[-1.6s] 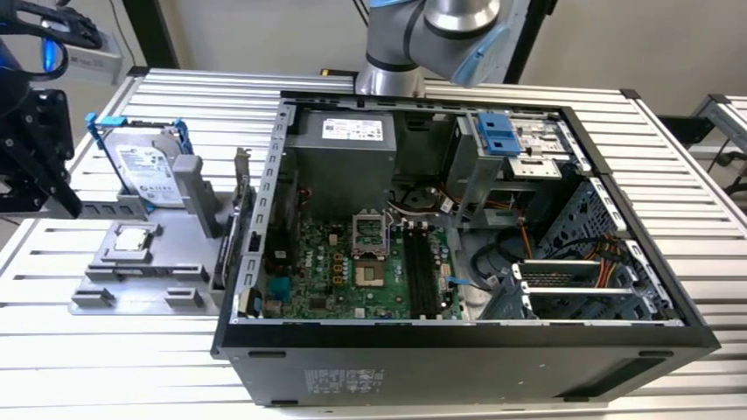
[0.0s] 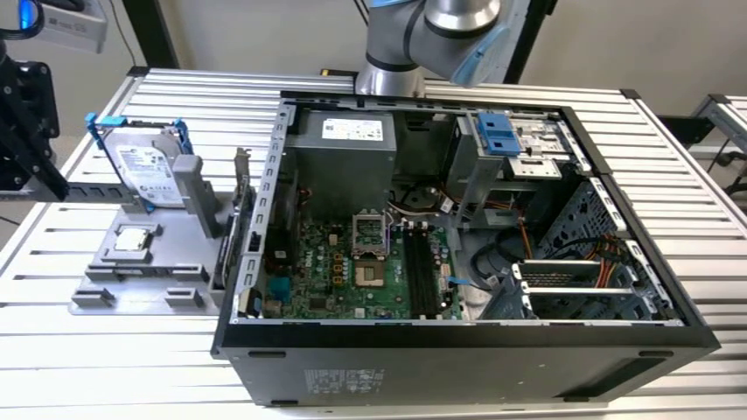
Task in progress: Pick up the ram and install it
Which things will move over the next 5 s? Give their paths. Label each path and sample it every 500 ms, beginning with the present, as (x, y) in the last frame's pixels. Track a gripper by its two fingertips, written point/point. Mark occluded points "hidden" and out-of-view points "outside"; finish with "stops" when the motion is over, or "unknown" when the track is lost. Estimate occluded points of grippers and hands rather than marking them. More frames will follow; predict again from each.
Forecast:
RAM stick: (55, 192) (64, 192) (74, 192) (84, 192) (97, 192) (113, 192) (129, 192) (144, 193) (157, 194) (170, 194) (183, 194)
gripper: (58, 194)/(58, 194) (60, 194)/(60, 194) (70, 194)/(70, 194) (83, 194)/(83, 194) (99, 194)/(99, 194) (115, 195)/(115, 195) (132, 195)/(132, 195) (147, 195)/(147, 195) (160, 195)/(160, 195) (173, 195)/(173, 195) (187, 195)/(187, 195)

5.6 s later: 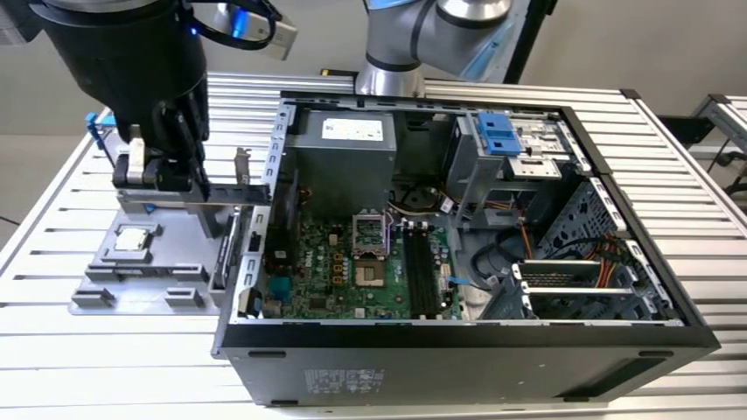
RAM stick: (195, 194) (204, 194) (214, 195) (226, 195) (238, 195) (249, 195) (260, 195) (272, 195) (286, 195) (299, 195) (310, 195)
gripper: (200, 196)/(200, 196) (208, 196)/(208, 196) (221, 196)/(221, 196) (233, 196)/(233, 196) (244, 196)/(244, 196) (256, 196)/(256, 196) (266, 196)/(266, 196) (277, 196)/(277, 196) (289, 197)/(289, 197) (302, 197)/(302, 197) (313, 197)/(313, 197)

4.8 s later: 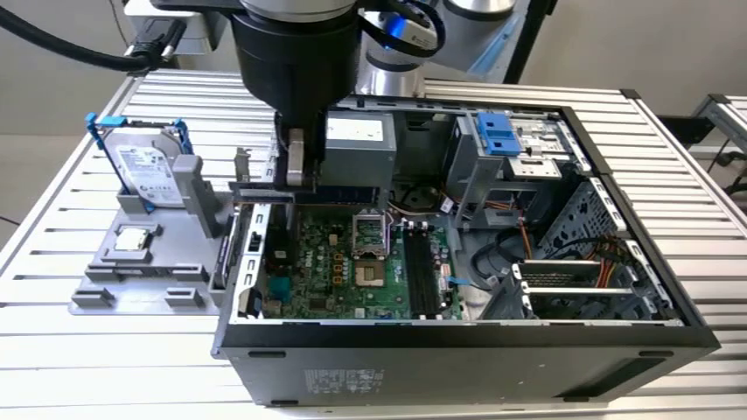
RAM stick: (306, 195) (316, 195) (328, 195) (342, 195) (354, 195) (366, 195) (378, 195) (390, 195) (402, 195) (414, 195) (425, 196)
gripper: (309, 197)/(309, 197) (320, 197)/(320, 197) (332, 197)/(332, 197) (345, 197)/(345, 197) (358, 198)/(358, 198) (370, 198)/(370, 198) (382, 198)/(382, 198) (394, 198)/(394, 198) (405, 198)/(405, 198) (416, 198)/(416, 198) (427, 198)/(427, 198)

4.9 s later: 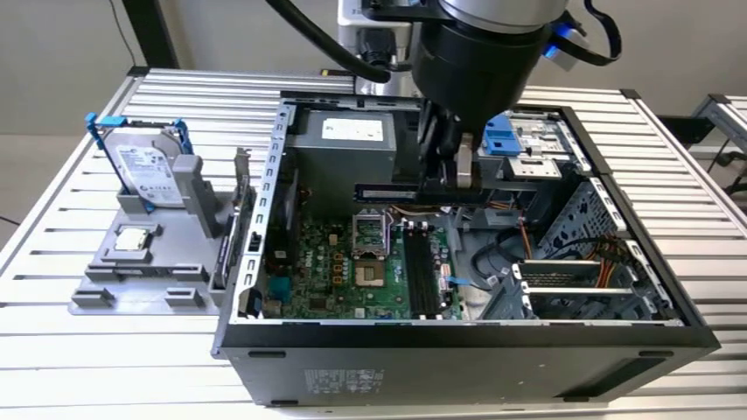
RAM stick: (423, 196) (433, 196) (444, 196) (455, 196) (467, 196) (477, 196) (480, 196) (480, 193) (479, 187) (477, 183) (477, 180)
gripper: (425, 198)/(425, 198) (435, 198)/(435, 198) (445, 199)/(445, 199) (456, 199)/(456, 199) (469, 199)/(469, 199) (479, 199)/(479, 199) (482, 199)/(482, 199) (482, 199)/(482, 199) (480, 192)/(480, 192) (477, 184)/(477, 184) (476, 180)/(476, 180)

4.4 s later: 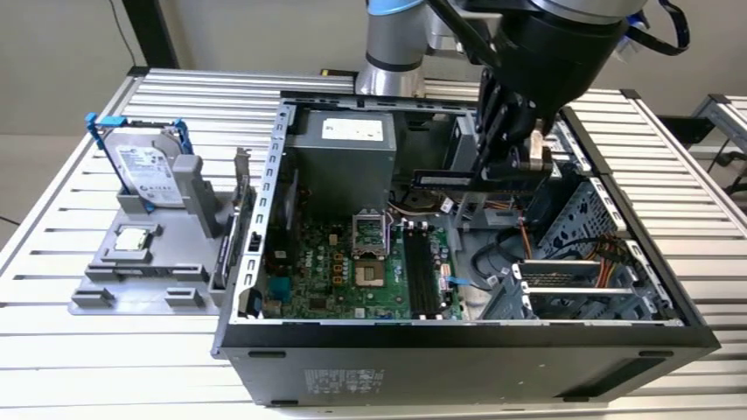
RAM stick: (477, 183) (477, 181) (477, 178) (477, 176) (477, 173) (477, 167) (476, 160) stops
gripper: (478, 186)/(478, 186) (476, 180)/(476, 180) (476, 179)/(476, 179) (476, 176)/(476, 176) (476, 176)/(476, 176) (474, 170)/(474, 170) (472, 164)/(472, 164) stops

